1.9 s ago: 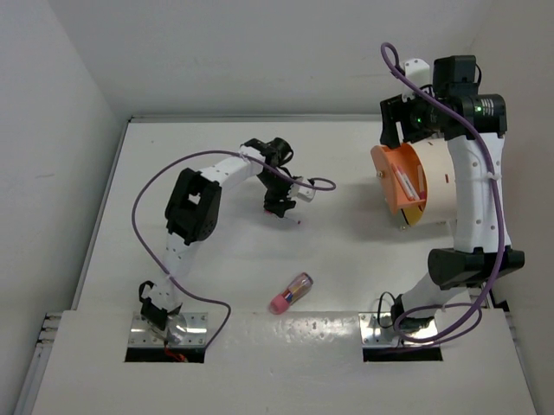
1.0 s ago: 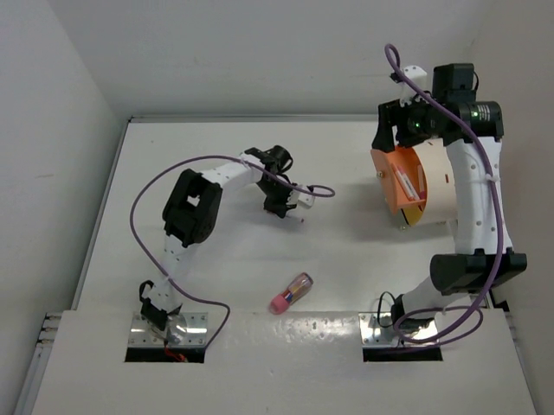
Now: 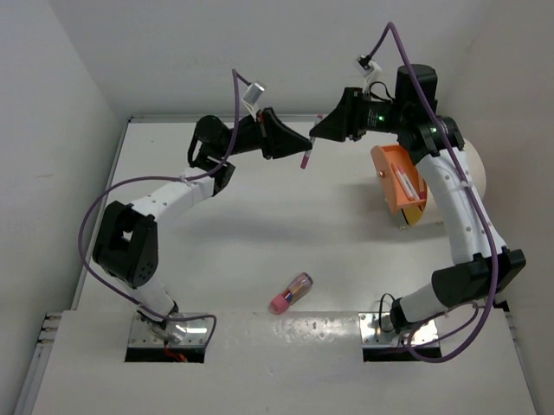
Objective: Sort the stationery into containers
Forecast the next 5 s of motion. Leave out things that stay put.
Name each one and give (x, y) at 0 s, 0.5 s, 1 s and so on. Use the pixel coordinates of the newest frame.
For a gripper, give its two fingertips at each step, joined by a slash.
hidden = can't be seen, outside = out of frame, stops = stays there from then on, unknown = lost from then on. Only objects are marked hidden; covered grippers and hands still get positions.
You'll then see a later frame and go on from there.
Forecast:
white marker with pink ends: (312, 142) (337, 144) (410, 158) (411, 172) (402, 180) (402, 182) (402, 182) (402, 182) hidden hidden hidden
robot's left gripper: (312, 143)/(312, 144) (314, 144)/(320, 155) (317, 161)/(330, 177) (324, 164)/(337, 179) (345, 161)/(349, 166) (376, 173)/(376, 173) (377, 171)/(377, 172) (383, 169)/(383, 169) (398, 169)/(398, 169) (406, 168)/(406, 169) (406, 169)/(411, 176)
robot's right gripper: (311, 131)/(318, 129) (343, 117)/(344, 116) (407, 143)/(409, 141) (405, 158)/(408, 156) (402, 146)/(418, 141) (445, 148)/(446, 148) (442, 164)/(443, 164) (434, 164)/(435, 163) (431, 161)/(432, 161) (428, 162)/(429, 162) (426, 165)/(427, 165)

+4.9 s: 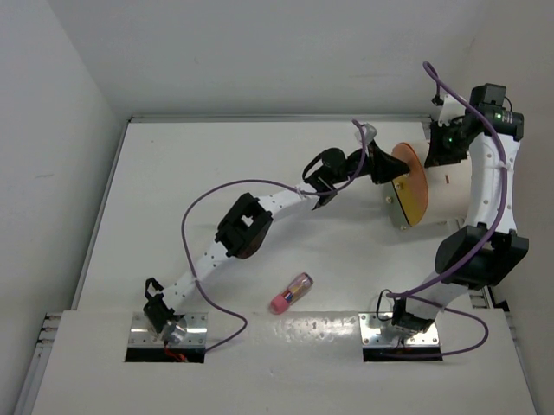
robot's left gripper: (407, 166)/(410, 171) (399, 201)/(403, 208) (391, 193)/(395, 199) (398, 176)/(402, 183) (398, 181)/(402, 187) (400, 185)/(403, 190) (402, 185)/(405, 190) (402, 184)/(405, 188) (397, 187)/(400, 191) stops
robot's right gripper: (426, 165)/(427, 165) (426, 165)/(427, 165) (426, 165)/(427, 165) (425, 164)/(426, 164) (425, 164)/(425, 164) (424, 165)/(425, 165) (419, 175)/(420, 175) (419, 175)/(420, 175) (416, 162)/(429, 162) (413, 153)/(434, 149) (398, 167)/(425, 152)

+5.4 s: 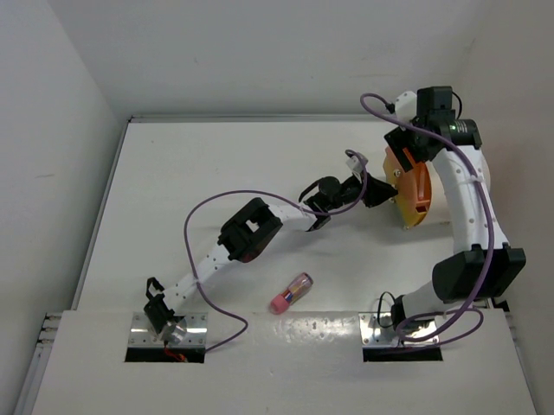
robot's left gripper: (394, 187)/(397, 191) (393, 187)/(396, 190) (393, 187)/(396, 190) (393, 187)/(396, 191) (392, 188)/(395, 191) (388, 188)/(391, 191) (377, 190)/(380, 193) (368, 189)/(371, 193) (356, 181)/(369, 192) (271, 152)/(289, 159) (204, 171)/(224, 169)
robot's right gripper: (410, 162)/(437, 145) (421, 160)/(449, 144) (432, 155)/(459, 142) (415, 153)/(441, 140) (414, 172)/(438, 158) (419, 169)/(442, 156) (419, 169)/(443, 156) (420, 169)/(444, 156) (419, 154)/(446, 142) (357, 169)/(369, 150) (303, 268)/(299, 248)

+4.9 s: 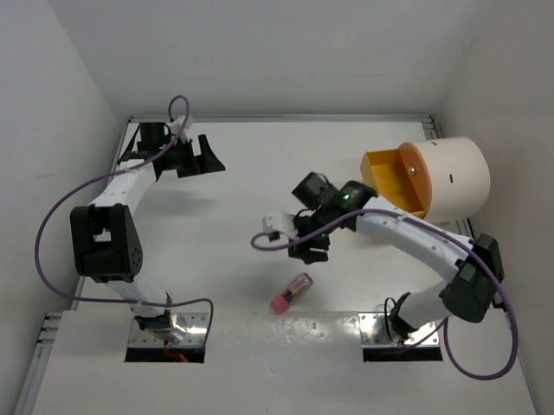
clear pencil tube with pink cap: (292, 293) (292, 293) (292, 295) (289, 259) (329, 214) (393, 170) (388, 180) (388, 185) (391, 184) (394, 183) hidden
robot's left gripper: (205, 171)/(225, 167) (197, 172)/(215, 171) (188, 174)/(205, 171) (187, 170)/(204, 167) (228, 146)/(248, 150) (266, 162)/(285, 170) (267, 162)/(285, 169) (269, 164)/(286, 171) (328, 182)/(332, 184) (354, 188)/(356, 187) (373, 184)/(374, 183)
robot's right gripper: (306, 260)/(303, 241) (289, 283)/(277, 262) (297, 302)/(283, 285) (292, 291)/(285, 279) (328, 163)/(339, 154) (384, 173)/(398, 169) (385, 177)/(399, 173) (379, 174)/(398, 169) (437, 138)/(440, 137) (457, 158)/(460, 158) (450, 164)/(453, 164)

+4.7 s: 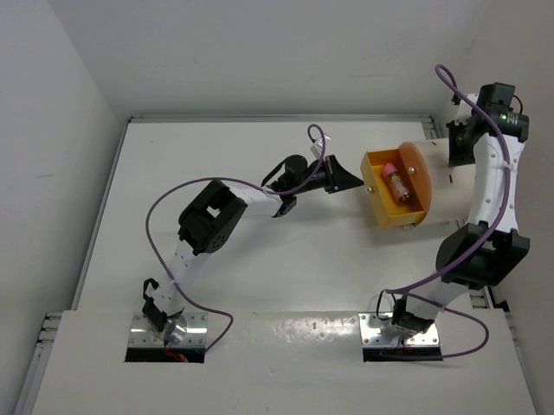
robot's left gripper: (362, 183)/(364, 182) (379, 183)/(381, 182) (392, 184)/(395, 185) (398, 201)/(405, 205) (400, 194)/(408, 201) (380, 199)/(395, 209) (327, 137)/(347, 144) (262, 149)/(283, 149) (252, 150)/(271, 148) stops
robot's right gripper: (452, 164)/(455, 164) (447, 162)/(449, 162) (439, 162)/(441, 162) (433, 165)/(435, 165) (430, 167)/(432, 167) (431, 164)/(434, 165) (394, 137)/(397, 136) (370, 171)/(371, 170) (380, 169)/(381, 167) (390, 161)/(391, 160) (393, 163)/(394, 160)

